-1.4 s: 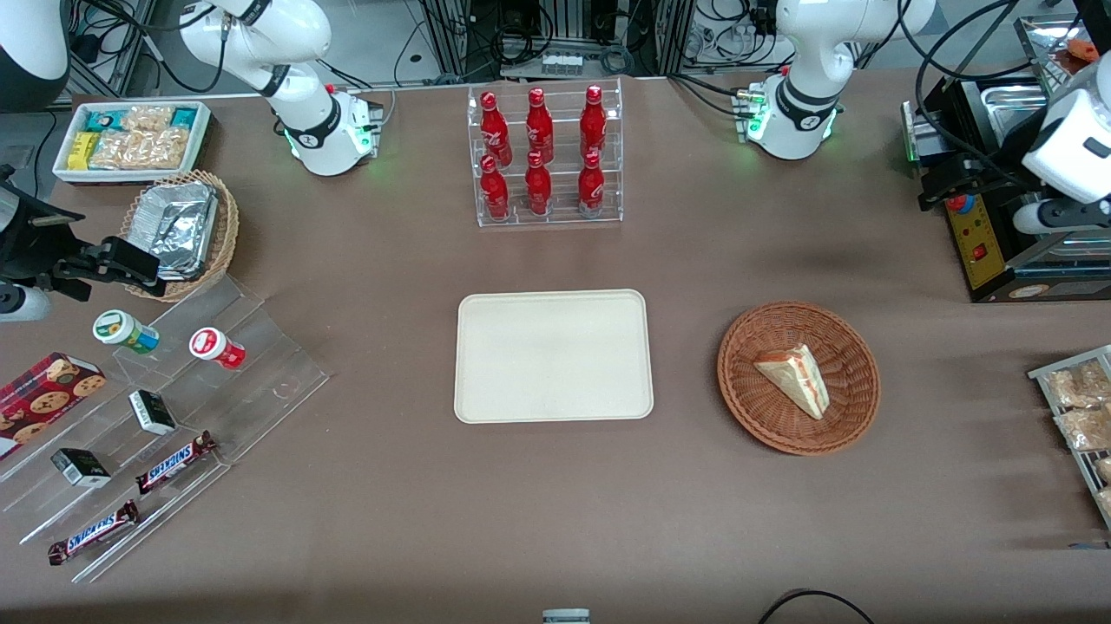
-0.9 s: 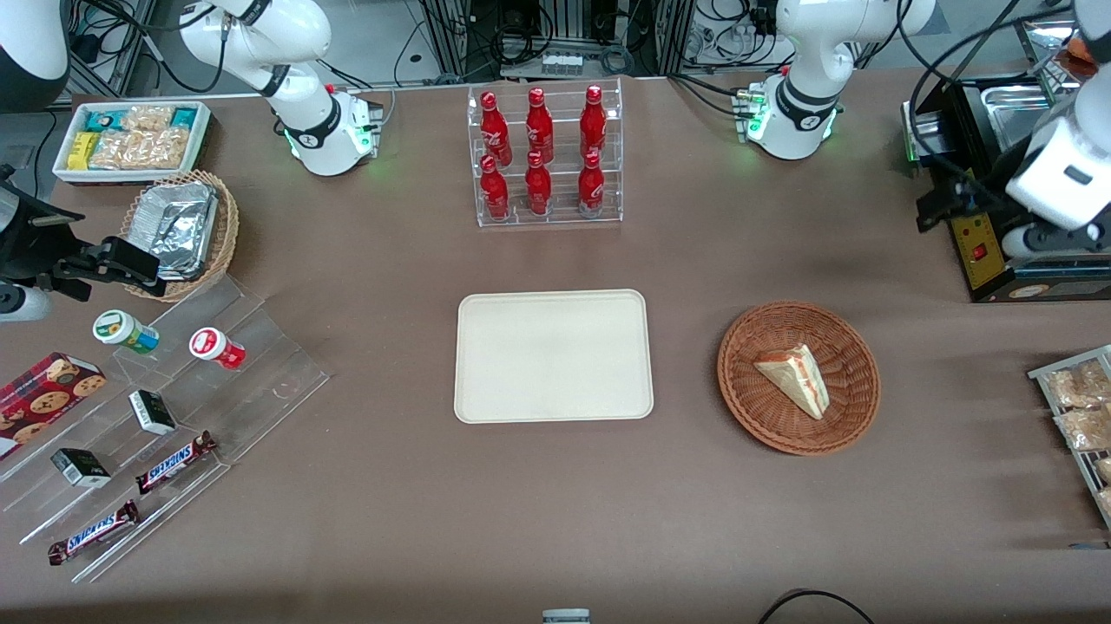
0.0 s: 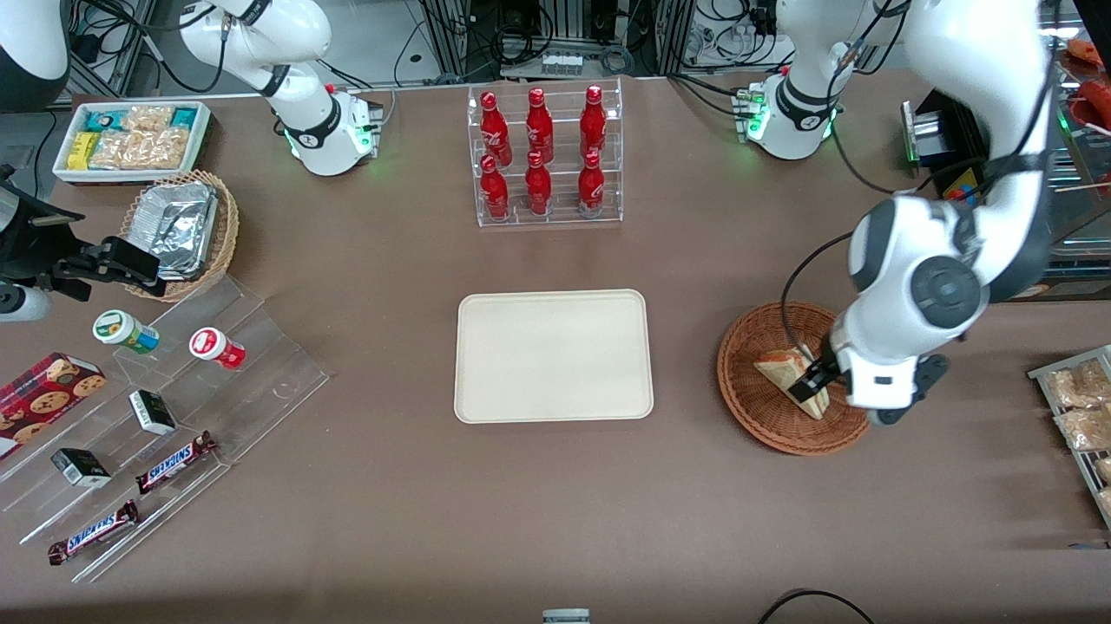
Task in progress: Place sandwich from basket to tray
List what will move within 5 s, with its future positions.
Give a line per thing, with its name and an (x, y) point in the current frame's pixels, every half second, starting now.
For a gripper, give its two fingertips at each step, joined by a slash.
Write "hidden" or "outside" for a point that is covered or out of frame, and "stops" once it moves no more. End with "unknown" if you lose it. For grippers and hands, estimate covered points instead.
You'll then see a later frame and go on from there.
triangular sandwich: (793, 378) (793, 380) (795, 381) (801, 371) (792, 349) (694, 326) (588, 338) (561, 348) stops
gripper: (801, 387)/(838, 351) (790, 387)/(823, 352) (782, 382)/(813, 348) (792, 371)/(805, 356) (806, 329)/(812, 324) (686, 292)/(694, 289) (576, 301)/(584, 300) (558, 318)/(566, 317) (556, 329)/(568, 327) (542, 329)/(588, 317) (664, 289)/(722, 260)

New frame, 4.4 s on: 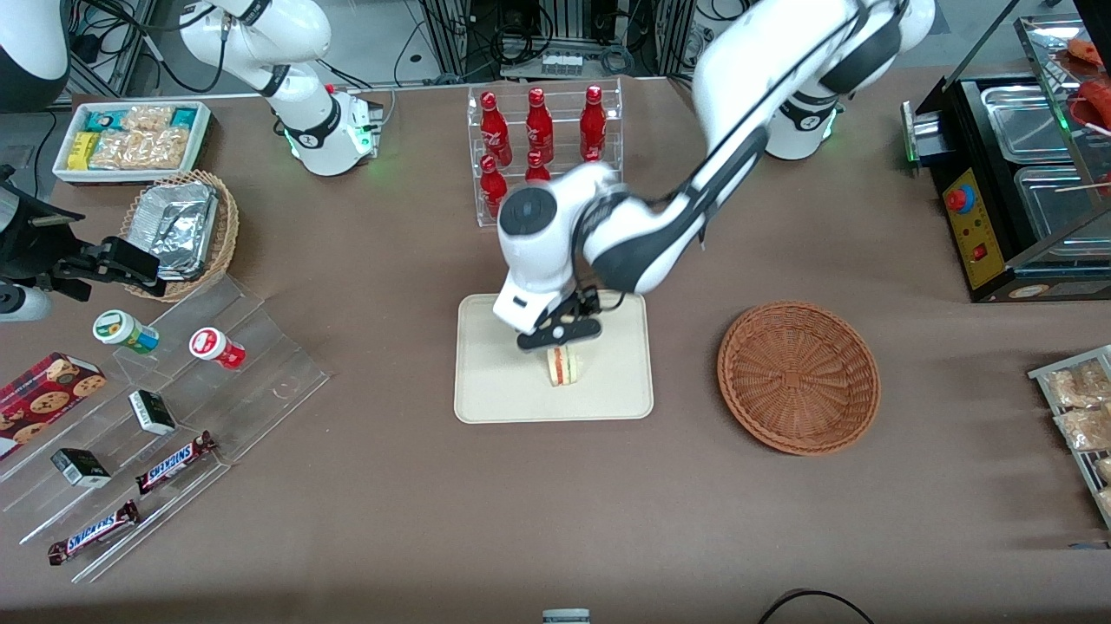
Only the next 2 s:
gripper: (540, 332)/(582, 322) (646, 292)/(703, 263) (815, 276)/(881, 254) (907, 243)/(975, 234) (947, 216)/(1014, 210)

